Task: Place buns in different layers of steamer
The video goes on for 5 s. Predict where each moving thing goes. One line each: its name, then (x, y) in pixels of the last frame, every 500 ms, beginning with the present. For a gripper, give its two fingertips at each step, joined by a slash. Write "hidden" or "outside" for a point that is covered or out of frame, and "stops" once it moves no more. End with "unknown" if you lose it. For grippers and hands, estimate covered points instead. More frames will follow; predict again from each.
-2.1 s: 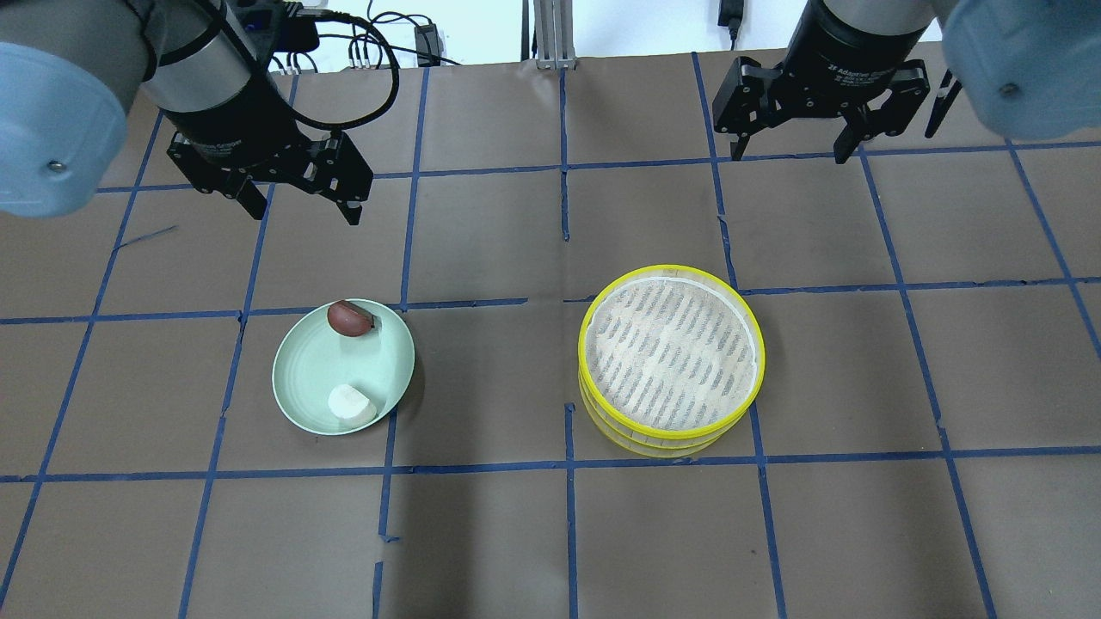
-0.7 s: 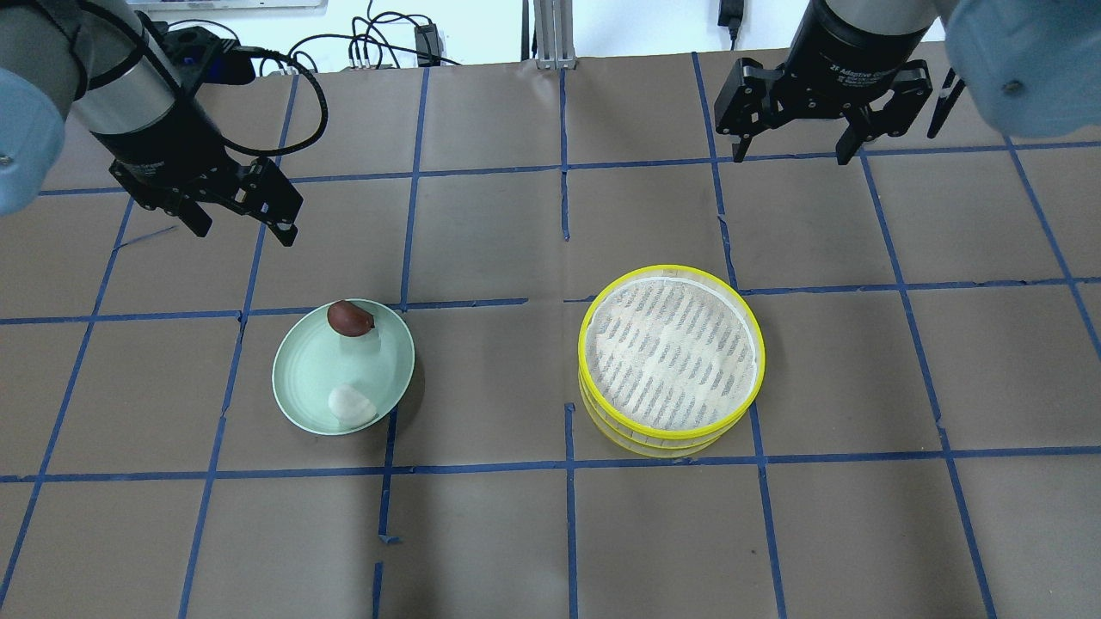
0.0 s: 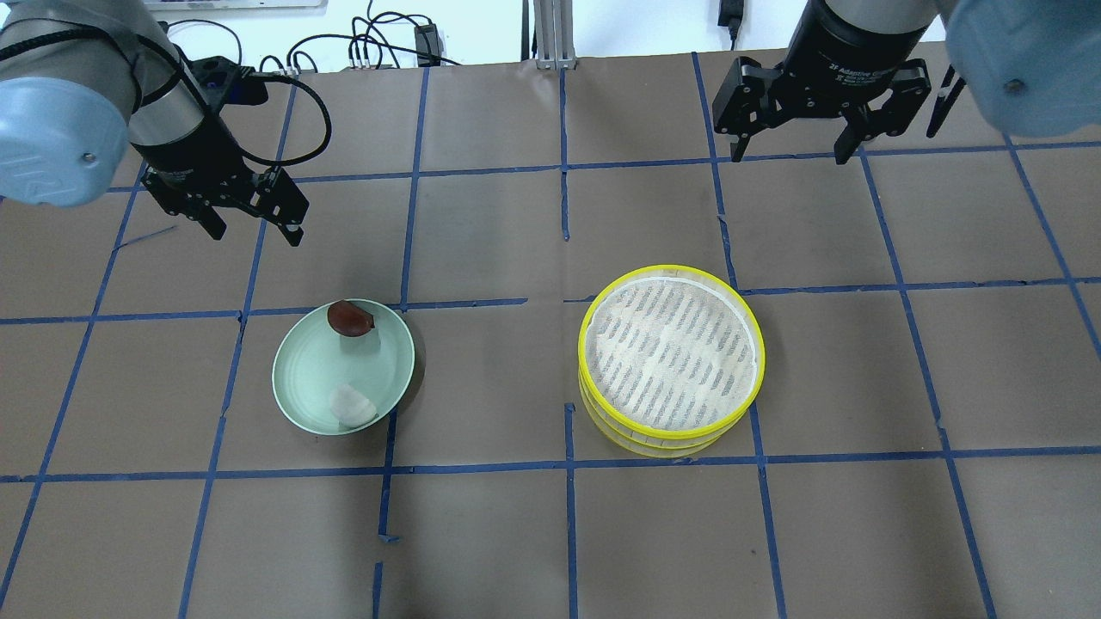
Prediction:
white bun: (351, 404) (351, 404) (351, 404) (351, 404) (351, 404) (351, 404) (351, 404) (355, 362) (374, 330) (405, 311) (436, 292)
yellow-rimmed steamer layer: (671, 354) (671, 354) (671, 354) (671, 354) (671, 354) (671, 354) (671, 354) (671, 354) (677, 348) (688, 335) (699, 323)
robot's left gripper: (224, 236)/(295, 241) (238, 259)/(304, 264) (288, 339)/(352, 336) (319, 383)/(381, 375) (324, 398)/(386, 390) (328, 409)/(387, 402) (347, 413)/(373, 410) (348, 378)/(351, 378) (365, 319)/(368, 318) (400, 287)/(403, 286) (422, 289)/(425, 288)
robot's right gripper: (735, 152)/(828, 154) (734, 154)/(827, 155) (733, 154)/(825, 155) (733, 156)/(825, 156) (725, 204)/(812, 204) (714, 282)/(790, 282) (717, 311)/(785, 313) (724, 319)/(782, 321) (733, 330)/(772, 331) (750, 333)/(756, 333) (765, 328)/(772, 328)

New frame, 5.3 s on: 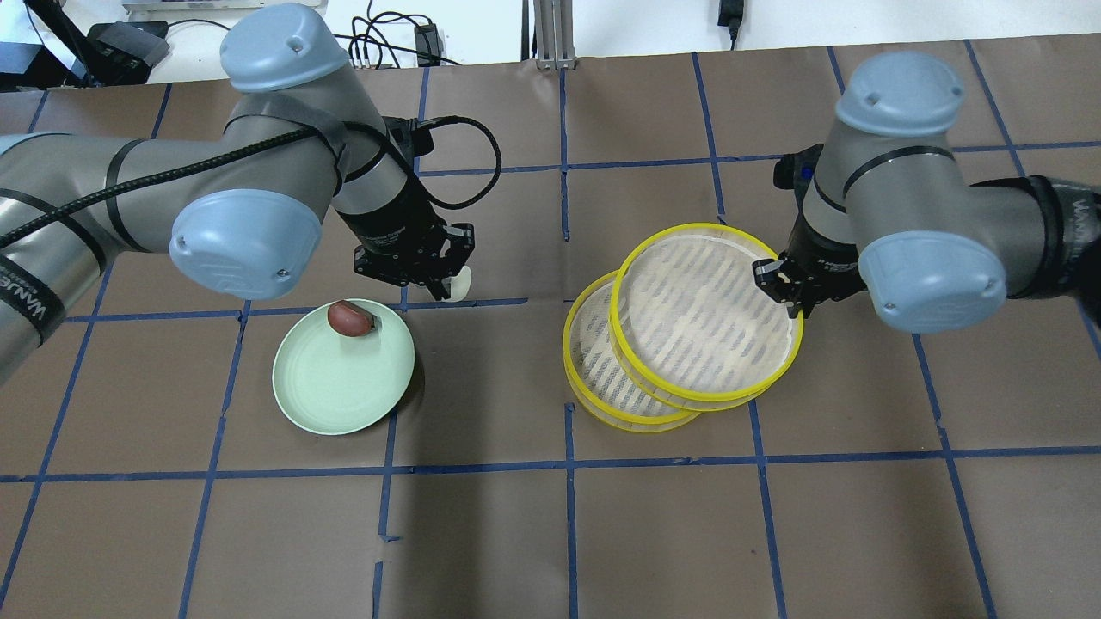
white bun: (452, 282) hidden hidden hidden (678, 344) (678, 344) hidden hidden hidden hidden hidden
yellow-rimmed steamer layer: (705, 316) (780, 306) (856, 296) (887, 288) (875, 284) (788, 276) (688, 296) (655, 311) (652, 319) (651, 329) (652, 332)
robot's left gripper: (440, 293)/(444, 292) (487, 299)/(490, 298) (580, 308)/(583, 308) (608, 338)/(636, 325) (528, 305)/(596, 284) (352, 261)/(421, 251) (296, 273)/(357, 263) (313, 305)/(370, 297) (310, 330)/(367, 323) (312, 329)/(364, 323) (324, 320)/(356, 316)
robot's right gripper: (788, 308)/(795, 307) (899, 282)/(906, 281) (968, 280)/(975, 280) (976, 280)/(983, 280) (971, 277)/(979, 277) (873, 256)/(880, 255) (753, 279)/(760, 278) (733, 291)/(739, 290) (734, 297)/(740, 296) (730, 305)/(736, 304) (731, 313)/(737, 312)

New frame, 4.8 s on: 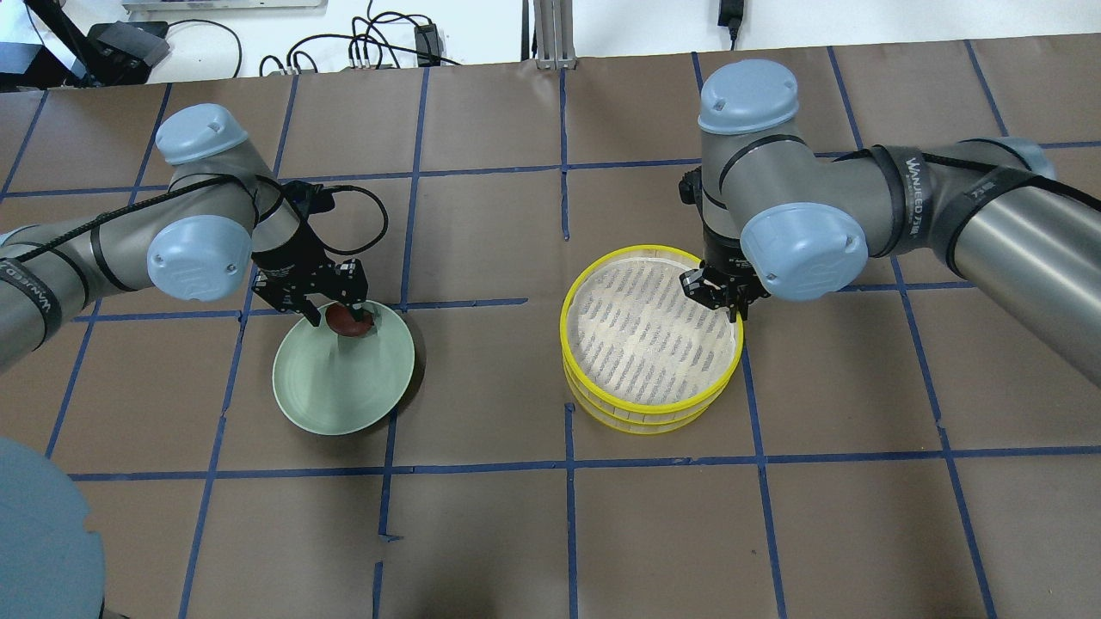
reddish-brown bun: (349, 318) (352, 317) (370, 294) (444, 257) (541, 258) (614, 271) (622, 292) stops
robot's left gripper: (320, 324)/(359, 318) (335, 318)/(346, 316) (340, 297)/(342, 297) (439, 242)/(441, 242) (583, 251)/(585, 250) (603, 280)/(633, 263) (540, 237)/(607, 206) (379, 228)/(451, 218) (226, 245)/(313, 231) (205, 256)/(295, 243) (201, 252)/(292, 239)
robot's right gripper: (730, 311)/(737, 310) (728, 315)/(749, 310) (729, 290)/(798, 276) (741, 211)/(833, 200) (763, 156)/(858, 154) (766, 154)/(861, 153) (766, 155)/(861, 153) (766, 155)/(862, 153) (769, 141)/(865, 138) (766, 148)/(860, 145) (765, 148)/(860, 148)

